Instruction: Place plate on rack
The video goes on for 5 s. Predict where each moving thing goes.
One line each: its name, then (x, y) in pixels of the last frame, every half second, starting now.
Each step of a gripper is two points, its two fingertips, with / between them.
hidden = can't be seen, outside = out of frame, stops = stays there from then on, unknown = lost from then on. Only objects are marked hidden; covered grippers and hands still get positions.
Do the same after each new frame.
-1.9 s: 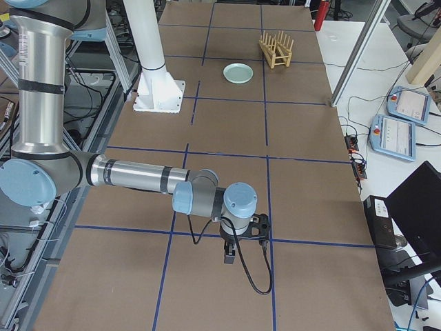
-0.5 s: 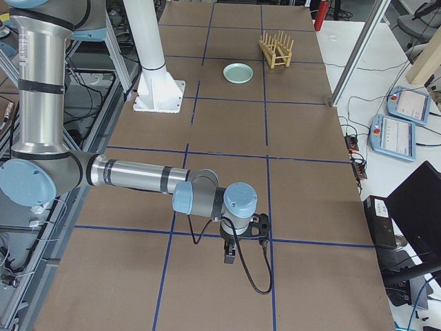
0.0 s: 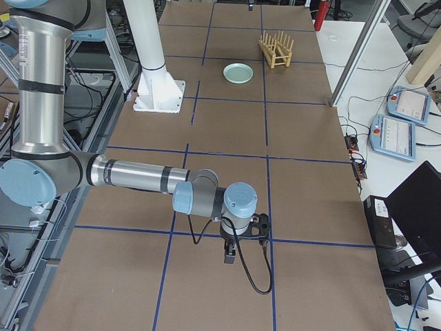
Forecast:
pale green plate: (238, 73) (238, 73) (238, 73) (238, 73) (238, 73) (238, 73) (238, 73) (239, 72) (239, 67) (239, 57) (238, 47)
robot's left gripper: (247, 8)/(249, 14) (240, 35)/(243, 42) (234, 56)/(236, 66) (235, 68)/(238, 78) (238, 75)/(241, 85) (240, 77)/(242, 86) (240, 80)/(242, 85) (240, 81)/(241, 84) (241, 83)/(241, 83) (241, 75)/(241, 76) (241, 60)/(241, 60)

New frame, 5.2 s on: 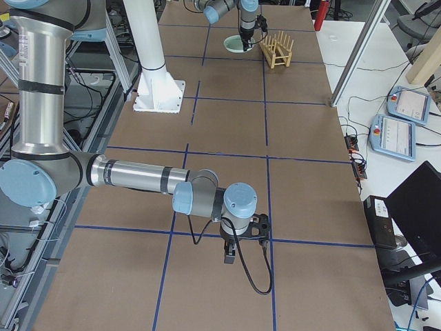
pale green plate: (238, 43) (255, 18) (267, 1) (269, 1) (268, 3) (264, 6) (268, 8) (271, 8) (273, 8) (276, 8) (280, 10)
robot's left gripper: (244, 52)/(244, 52) (261, 25)/(261, 25) outside outside outside outside outside outside outside outside outside

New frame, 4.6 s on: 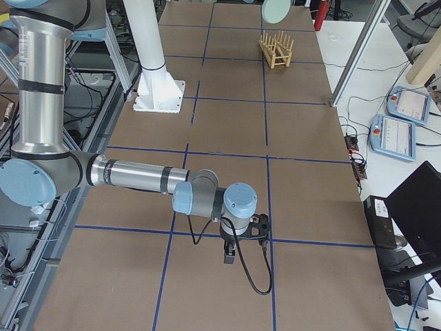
pale green plate: (276, 8) (281, 10) (285, 12) (287, 15) (287, 19) (286, 23) (285, 28) (283, 31) (283, 33) (283, 35) (283, 37)
robot's left gripper: outside outside (282, 1)/(282, 1) (283, 5)/(283, 5) (283, 10)/(283, 10) (283, 14)/(283, 14) (281, 19)/(281, 18) (281, 23)/(281, 22) (280, 26)/(280, 26) stops

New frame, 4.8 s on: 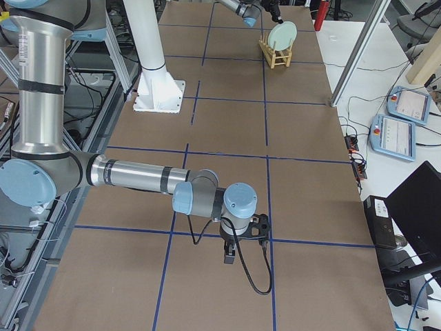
robot's left gripper: (280, 28)/(280, 27) (279, 30)/(280, 22) (279, 29)/(280, 19) (281, 17)/(282, 10) (276, 7)/(276, 3) (270, 3)/(268, 3) outside/(262, 2) outside/(255, 6) (250, 4)/(247, 10) (245, 4)/(243, 10) outside/(243, 4)

